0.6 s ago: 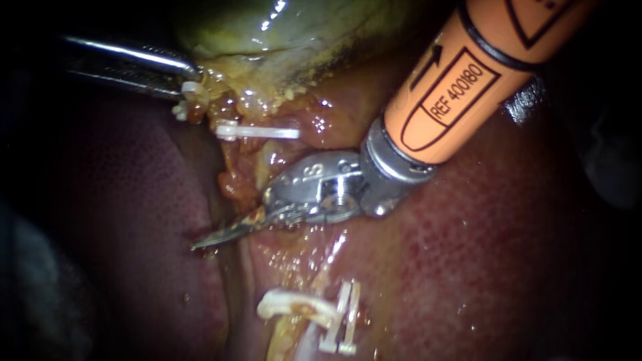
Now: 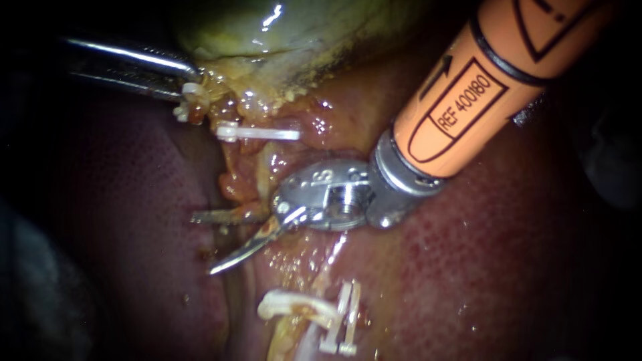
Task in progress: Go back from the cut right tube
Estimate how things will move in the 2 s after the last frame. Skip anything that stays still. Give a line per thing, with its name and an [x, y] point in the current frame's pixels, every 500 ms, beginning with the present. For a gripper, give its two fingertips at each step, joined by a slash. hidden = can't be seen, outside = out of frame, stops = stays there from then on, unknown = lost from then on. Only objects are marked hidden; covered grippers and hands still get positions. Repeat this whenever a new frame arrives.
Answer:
green gallbladder with clipped stumps: [293, 48] [293, 48] [299, 53] [304, 58] [309, 62]
left gripper (metal forceps): [202, 74]/[195, 97] [201, 75]/[194, 98] [226, 91]/[218, 113] [251, 107]/[242, 128] [272, 120]/[261, 140]
right gripper (curved scissors): [191, 218]/[210, 273] [275, 216]/[281, 284] [319, 201]/[322, 269] [364, 186]/[364, 254] [399, 174]/[397, 243]

